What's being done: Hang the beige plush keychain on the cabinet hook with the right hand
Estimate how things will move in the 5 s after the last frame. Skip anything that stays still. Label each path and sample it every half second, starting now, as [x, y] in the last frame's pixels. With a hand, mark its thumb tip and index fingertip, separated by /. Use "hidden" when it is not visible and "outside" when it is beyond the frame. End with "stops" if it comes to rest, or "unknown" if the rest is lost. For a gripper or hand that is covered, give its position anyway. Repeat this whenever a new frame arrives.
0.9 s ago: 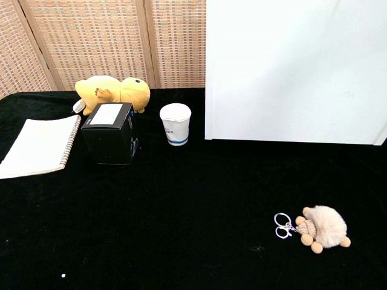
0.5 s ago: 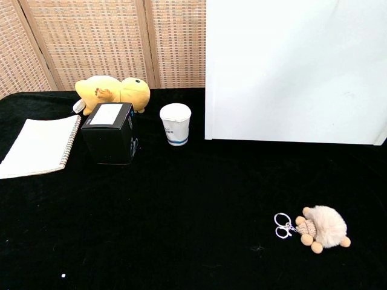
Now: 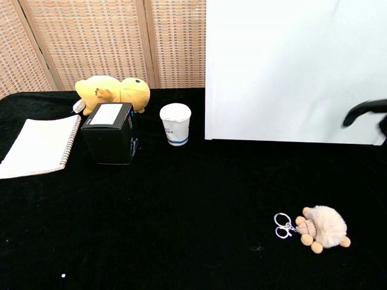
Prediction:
beige plush keychain: [319, 228] [319, 228] [319, 228] [319, 228] [319, 228] [319, 228] [316, 226] [301, 207] [289, 144] [308, 77] [338, 26]
five-fingered robot hand: [385, 156]/[345, 124] [301, 205]/[275, 180] [276, 207]/[267, 197] [278, 214]/[268, 206] [279, 217]/[272, 210] [276, 215]/[274, 211] [273, 211]/[272, 207] [270, 181]/[268, 176] [286, 105]/[284, 99] [310, 33]/[308, 27] outside

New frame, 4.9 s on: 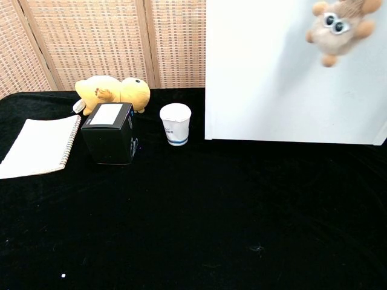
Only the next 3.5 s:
beige plush keychain: [340, 27] [330, 26] [330, 42] [337, 35] [344, 30] [343, 35] [330, 47] [330, 48]

